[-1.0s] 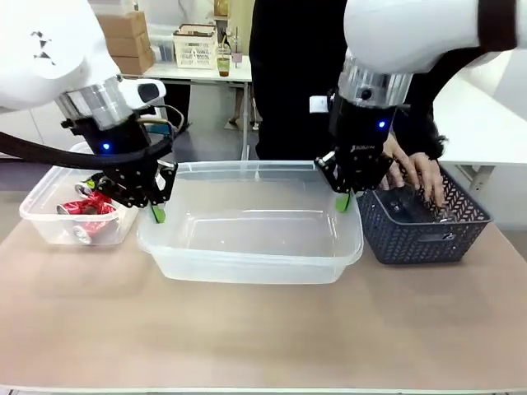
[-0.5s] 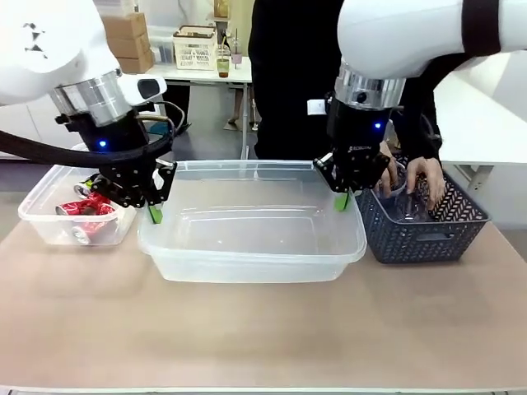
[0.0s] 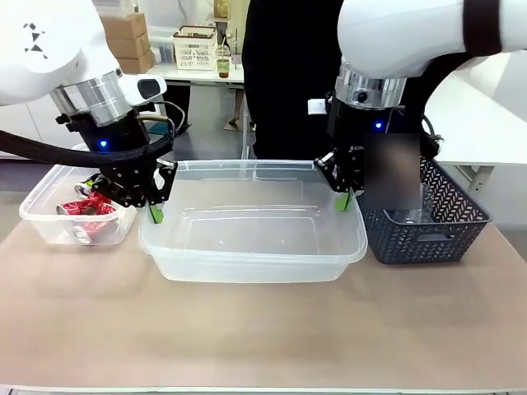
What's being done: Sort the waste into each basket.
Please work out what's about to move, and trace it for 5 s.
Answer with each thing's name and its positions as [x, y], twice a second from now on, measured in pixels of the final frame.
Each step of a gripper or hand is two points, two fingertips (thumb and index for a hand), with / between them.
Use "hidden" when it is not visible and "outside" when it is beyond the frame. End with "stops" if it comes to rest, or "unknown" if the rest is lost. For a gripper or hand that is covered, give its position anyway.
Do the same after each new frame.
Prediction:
large clear plastic bin: [253, 221] [253, 221] [253, 221] [253, 221] [253, 221] [253, 221] [253, 221] [253, 221] [253, 221] [252, 220] [254, 185]
clear plastic cup: hidden [248, 110] [254, 194] [230, 224] [198, 229] [196, 228] [194, 227] [191, 227] [190, 227] [189, 226] [199, 191]
small bottle with blue cap: [406, 202] [400, 201] [391, 147] [260, 113] [254, 185] [245, 206] [235, 226] [230, 235] [230, 234] [229, 233] [234, 195]
large clear plastic bottle: [411, 209] [412, 208] [413, 207] [413, 207] [396, 208] [349, 208] [303, 208] [278, 215] [278, 216] [277, 215] [271, 180]
hand on the left: outside [263, 116]/[228, 113] [284, 106]/[278, 115] [270, 98]/[258, 124] [249, 153]/[237, 168] [252, 162]/[234, 174] [256, 172]/[230, 180] [239, 122]/[228, 136] [196, 130]/[201, 150] [182, 125]/[180, 158] [187, 135]/[191, 162]
hand on the right: outside [384, 206]/[393, 195] [383, 156]/[398, 158] [385, 151]/[409, 169] [385, 197]/[423, 210] outside outside outside [323, 129]/[326, 156] [322, 131]/[313, 177] [315, 137]/[304, 171]
robot's left gripper: [160, 221]/[158, 221] [160, 221]/[158, 221] [160, 221]/[158, 222] [160, 221]/[158, 222] [160, 221]/[158, 222] [160, 221]/[158, 222] [160, 221]/[158, 222] [160, 221]/[158, 222] [160, 221]/[158, 222] [160, 221]/[158, 222] [180, 176]/[178, 177]
robot's right gripper: [343, 209]/[341, 209] [343, 209]/[341, 209] [343, 209]/[341, 209] [343, 209]/[341, 209] [343, 209]/[341, 209] [343, 209]/[341, 209] [343, 209]/[341, 209] [343, 209]/[341, 209] [343, 209]/[341, 209] [343, 209]/[341, 209] [330, 174]/[328, 174]

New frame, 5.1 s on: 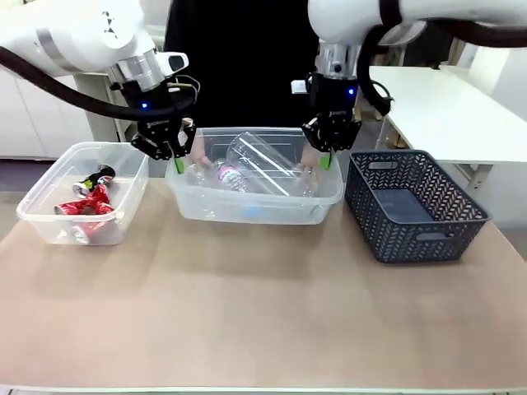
large clear plastic bin: [254, 176] [257, 175] [257, 176] [258, 176] [259, 176] [259, 174] [257, 174] [254, 173] [228, 180] [203, 187] [182, 196]
clear plastic cup: [202, 182] [204, 182] [207, 182] [209, 182] [212, 182] [212, 180] [209, 180] [206, 179] [197, 179] [188, 179] [177, 183]
small bottle with blue cap: [235, 185] [237, 184] [239, 184] [240, 184] [241, 184] [241, 182] [239, 181] [237, 179] [219, 181] [201, 182] [189, 193]
large clear plastic bottle: [269, 171] [273, 170] [274, 171] [275, 171] [276, 172] [276, 170] [274, 171] [271, 169] [238, 180] [205, 191] [185, 200]
hand on the left: [189, 138]/[195, 163] [195, 136]/[200, 164] [197, 133]/[203, 164] [198, 131]/[205, 164] [200, 128]/[207, 165] [203, 132]/[207, 163] [202, 134]/[206, 164] [199, 132]/[203, 163] [195, 134]/[197, 160] [190, 135]/[190, 157] [179, 146]/[181, 161]
hand on the right: [314, 138]/[302, 169] [315, 138]/[303, 168] [315, 137]/[304, 169] [316, 136]/[305, 170] [317, 134]/[306, 171] [316, 132]/[306, 170] [315, 134]/[303, 170] [313, 132]/[301, 168] [279, 164]/[271, 194] [245, 196]/[240, 221] [254, 167]/[253, 186]
robot's left gripper: [184, 174]/[182, 174] [186, 174]/[184, 174] [185, 174]/[182, 174] [203, 164]/[166, 170] [196, 130]/[161, 138] [187, 107]/[150, 120] [190, 100]/[151, 114] [191, 98]/[154, 113] [56, 17]/[65, 78] [73, 21]/[77, 80] [67, 20]/[71, 79]
robot's right gripper: [328, 170]/[326, 170] [329, 167]/[328, 168] [329, 167]/[327, 167] [347, 149]/[320, 148] [356, 116]/[328, 106] [375, 106]/[342, 91] [371, 99]/[339, 84] [381, 92]/[351, 71] outside outside outside

